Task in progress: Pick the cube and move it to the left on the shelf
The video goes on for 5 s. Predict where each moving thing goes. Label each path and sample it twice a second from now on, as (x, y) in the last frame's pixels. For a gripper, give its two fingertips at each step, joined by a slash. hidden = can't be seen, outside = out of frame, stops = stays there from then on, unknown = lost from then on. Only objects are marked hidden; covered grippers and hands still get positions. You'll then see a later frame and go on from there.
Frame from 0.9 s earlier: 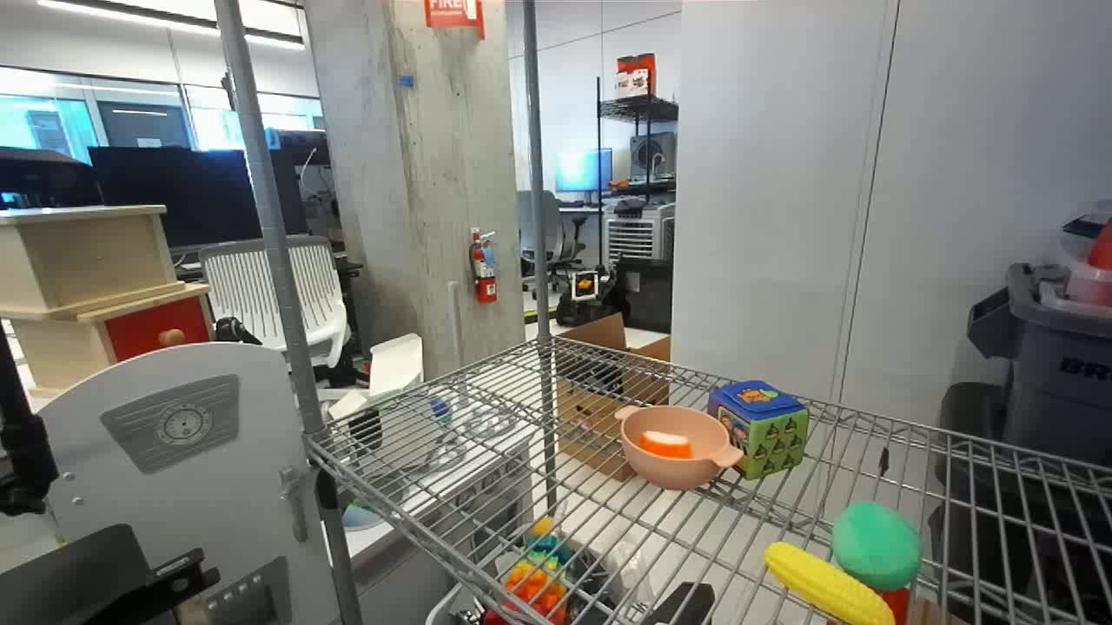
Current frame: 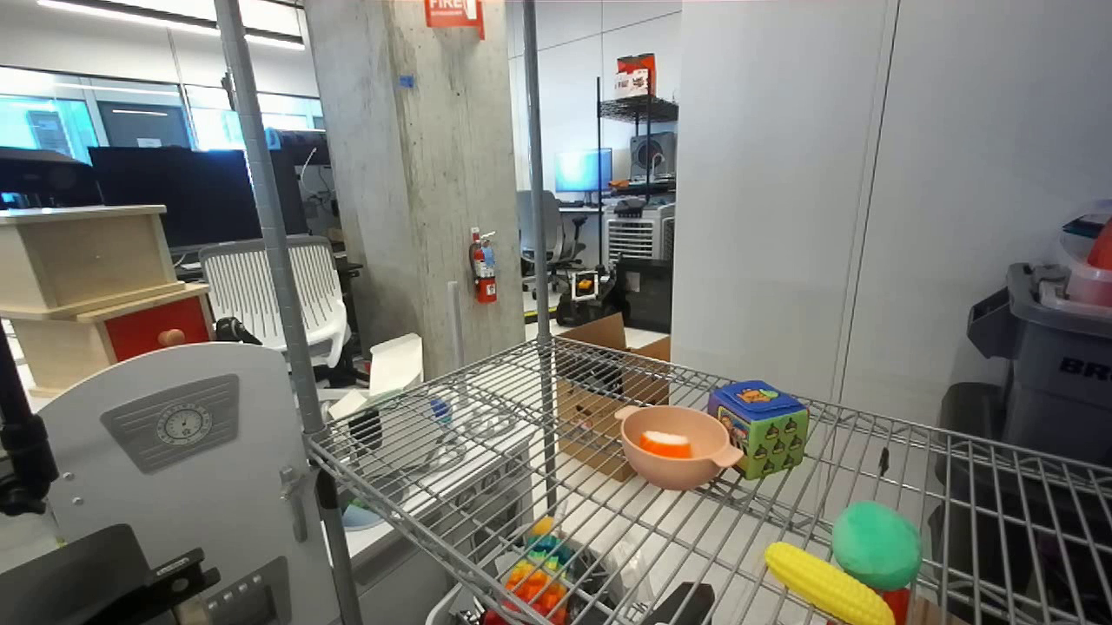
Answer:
gripper: outside outside/(55, 28) (435, 124)/(435, 90) (634, 188)/(636, 142) (759, 280)/(777, 229) (796, 359)/(833, 316) (753, 384)/(797, 359) (726, 379)/(771, 357) (718, 404)/(770, 386) (740, 423)/(791, 398) (755, 432)/(805, 402)

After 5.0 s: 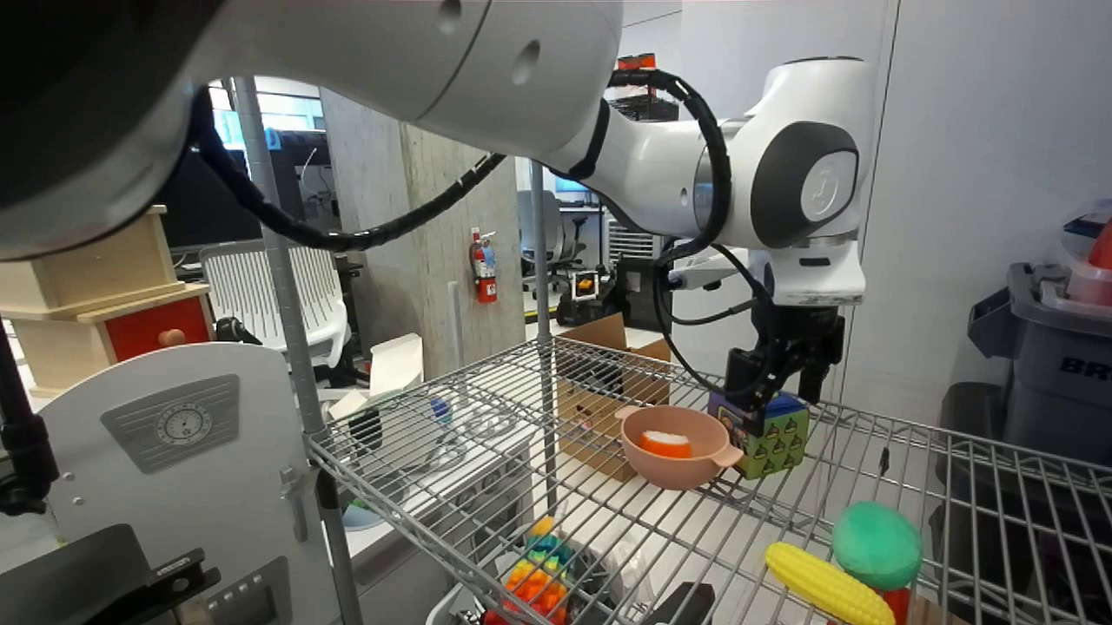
colorful soft toy cube: (758, 429) (755, 430) (754, 428) (748, 397) (692, 332) (617, 286) (555, 361) (542, 400) (537, 407) (531, 409) (525, 410)
gripper: (755, 432)/(805, 402) (746, 432)/(792, 406) (758, 425)/(779, 413) (761, 395)/(768, 390) (731, 313)/(736, 308) (636, 272)/(639, 268) (573, 353)/(576, 350) (563, 399)/(565, 395) (567, 404)/(576, 390) (566, 392)/(575, 370) (599, 303)/(601, 283)

